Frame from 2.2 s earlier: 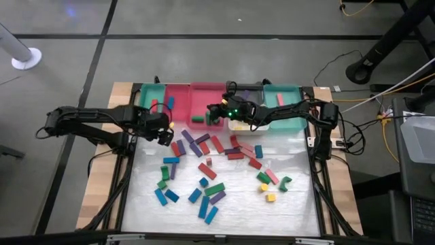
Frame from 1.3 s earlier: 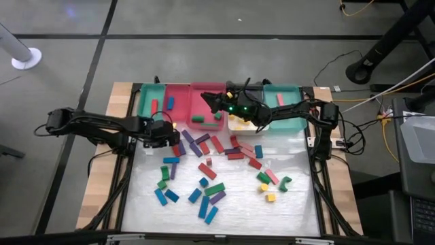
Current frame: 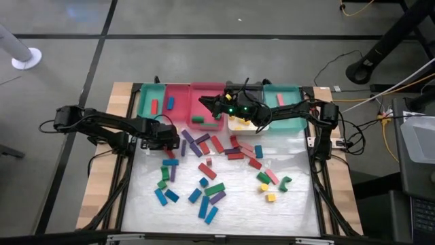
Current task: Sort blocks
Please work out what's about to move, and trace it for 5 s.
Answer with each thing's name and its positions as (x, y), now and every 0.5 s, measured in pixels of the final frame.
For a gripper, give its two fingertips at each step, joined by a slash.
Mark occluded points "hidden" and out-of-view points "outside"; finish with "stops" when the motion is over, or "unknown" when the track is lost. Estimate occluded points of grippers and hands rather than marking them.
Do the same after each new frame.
red rectangular block: (169, 152) (165, 154) (167, 143) (169, 116) hidden hidden hidden hidden hidden hidden hidden
pink block: (209, 162) (209, 162) (209, 162) (209, 162) (209, 162) (209, 162) (209, 162) (209, 162) (209, 162) (209, 157) (213, 137)
robot's left gripper: (162, 150)/(170, 150) (163, 149)/(166, 150) (170, 139)/(174, 139) (159, 102)/(163, 101) (145, 92)/(150, 92) (149, 100)/(156, 99) (149, 100)/(157, 100) stops
robot's right gripper: (199, 98)/(202, 96) (199, 98)/(202, 96) (198, 113)/(197, 110) (198, 134)/(195, 128) (202, 162)/(200, 155) (207, 164)/(206, 157) (211, 164)/(210, 156) (210, 165)/(209, 157) (208, 166)/(207, 160) (206, 162)/(206, 160) (214, 134)/(214, 132)

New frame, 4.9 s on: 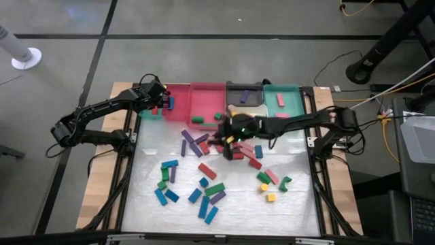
purple block: (184, 148) (184, 148) (184, 148) (184, 148) (184, 148) (184, 148) (188, 146) (200, 140) (217, 111) (231, 86) (238, 90)
pink block: (211, 139) hidden hidden hidden hidden hidden hidden (270, 107) stops
robot's left gripper: (151, 102)/(159, 102) (162, 100)/(168, 101) (178, 108)/(182, 112) (175, 131)/(179, 135) (174, 144)/(180, 146) (179, 151)/(185, 152) (181, 150)/(185, 151) (192, 154)/(193, 155) (218, 107)/(219, 108) (235, 86)/(236, 87) (235, 88)/(238, 90)
robot's right gripper: (209, 141)/(209, 139) (246, 106)/(247, 104) (276, 103)/(278, 102) (274, 106)/(278, 102) (274, 107)/(278, 101) (274, 107)/(278, 101) (273, 108)/(278, 101) (270, 113)/(275, 108) (266, 117)/(271, 114) (265, 119)/(271, 117) (264, 132)/(270, 130)

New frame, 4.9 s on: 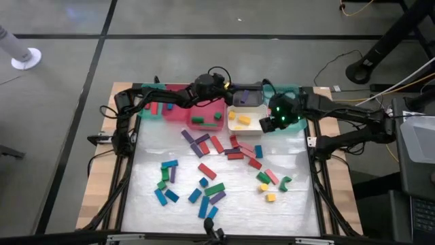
purple block: (237, 89) (245, 95) stops
robot's left gripper: (236, 87)/(238, 89) (238, 86)/(240, 90) (231, 92)/(233, 96) (226, 100)/(228, 104) (227, 106)/(229, 111) (216, 104)/(217, 110) (205, 107)/(207, 113) (205, 110)/(206, 116) (204, 115)/(205, 121) stops
robot's right gripper: (264, 129)/(270, 127) (260, 144)/(267, 142) (255, 153)/(263, 151) (257, 153)/(264, 150) (258, 154)/(263, 152) (253, 153)/(257, 151) (251, 146)/(252, 146) (254, 148)/(260, 145) (258, 155)/(263, 153) stops

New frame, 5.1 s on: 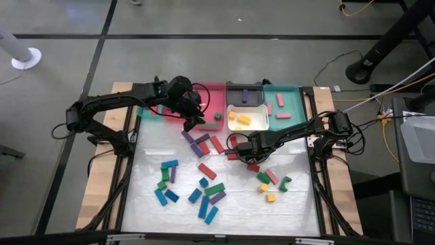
blue rectangular block: hidden hidden hidden hidden (214, 131) (210, 125) (207, 125) (207, 124) (204, 120) (184, 106) (176, 102)
robot's left gripper: (203, 116)/(204, 122) (203, 116)/(204, 122) (203, 116)/(204, 122) (200, 112)/(203, 115) (198, 117)/(202, 119) (199, 121)/(203, 123) (202, 119)/(206, 120) (202, 119)/(204, 120) (200, 117)/(201, 117) (181, 98)/(182, 99) (173, 97)/(175, 99)
robot's right gripper: (260, 153)/(266, 150) (256, 156)/(265, 151) (258, 157)/(262, 154) (243, 152)/(247, 150) (216, 137)/(219, 133) (208, 128)/(211, 123) (205, 127)/(207, 121) (204, 126)/(206, 120) (203, 125)/(208, 117) (213, 142)/(218, 131) (226, 153)/(229, 144)

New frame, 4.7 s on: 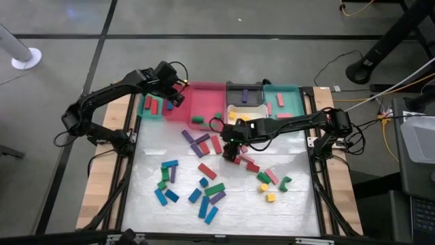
red rectangular block: (232, 159) hidden hidden hidden hidden hidden (196, 131) (196, 131) (194, 125) (192, 118) hidden
robot's left gripper: (174, 94)/(176, 95) (172, 98)/(175, 102) (172, 98)/(176, 103) (173, 100)/(177, 104) (180, 114)/(184, 118) (185, 125)/(188, 126) (193, 125)/(195, 127) (193, 128)/(196, 129) (194, 127)/(194, 127) (180, 106)/(181, 106) (159, 95)/(161, 96)
robot's right gripper: (224, 147)/(229, 137) (226, 156)/(230, 147) (231, 162)/(234, 152) (232, 166)/(236, 156) (229, 163)/(230, 159) (212, 145)/(214, 141) (200, 135)/(202, 131) (196, 133)/(197, 129) (196, 132)/(199, 125) (200, 138)/(204, 130) (208, 141)/(212, 133)

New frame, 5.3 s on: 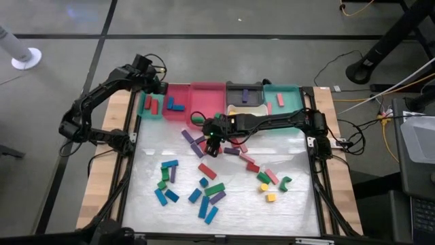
robot's left gripper: (159, 90)/(161, 91) (156, 89)/(158, 89) (152, 96)/(156, 96) (161, 103)/(166, 104) (175, 118)/(177, 121) (189, 134)/(187, 139) (195, 143)/(191, 148) (198, 151)/(194, 155) (200, 151)/(196, 155) (201, 147)/(197, 151) (197, 147)/(194, 152)
robot's right gripper: (208, 141)/(212, 133) (212, 142)/(216, 134) (218, 143)/(221, 135) (224, 144)/(227, 135) (224, 144)/(227, 136) (223, 144)/(227, 136) (227, 152)/(231, 145) stops

